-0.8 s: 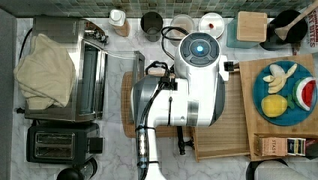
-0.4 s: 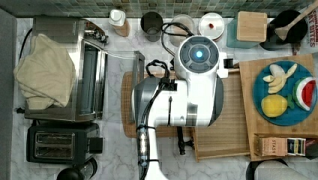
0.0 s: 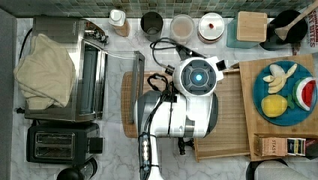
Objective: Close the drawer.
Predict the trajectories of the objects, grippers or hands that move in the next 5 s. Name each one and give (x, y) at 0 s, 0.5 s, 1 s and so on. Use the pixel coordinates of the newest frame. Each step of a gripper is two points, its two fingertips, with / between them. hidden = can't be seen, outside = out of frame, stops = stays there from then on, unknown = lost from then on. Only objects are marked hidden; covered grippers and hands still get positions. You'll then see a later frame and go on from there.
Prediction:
wooden drawer with black handle: (218, 115) (218, 115) (218, 115) (218, 115) (218, 115) (218, 115) (218, 115) (225, 114) (242, 112) (265, 110) (270, 109)
gripper: (185, 80)/(181, 78) (175, 96)/(172, 95) (165, 103)/(161, 102) (161, 103)/(157, 104) (164, 110)/(160, 111) (169, 115)/(165, 116) (175, 111)/(171, 112) (182, 110)/(179, 110) (198, 107)/(194, 108) (226, 104)/(222, 105) (229, 104)/(225, 105)

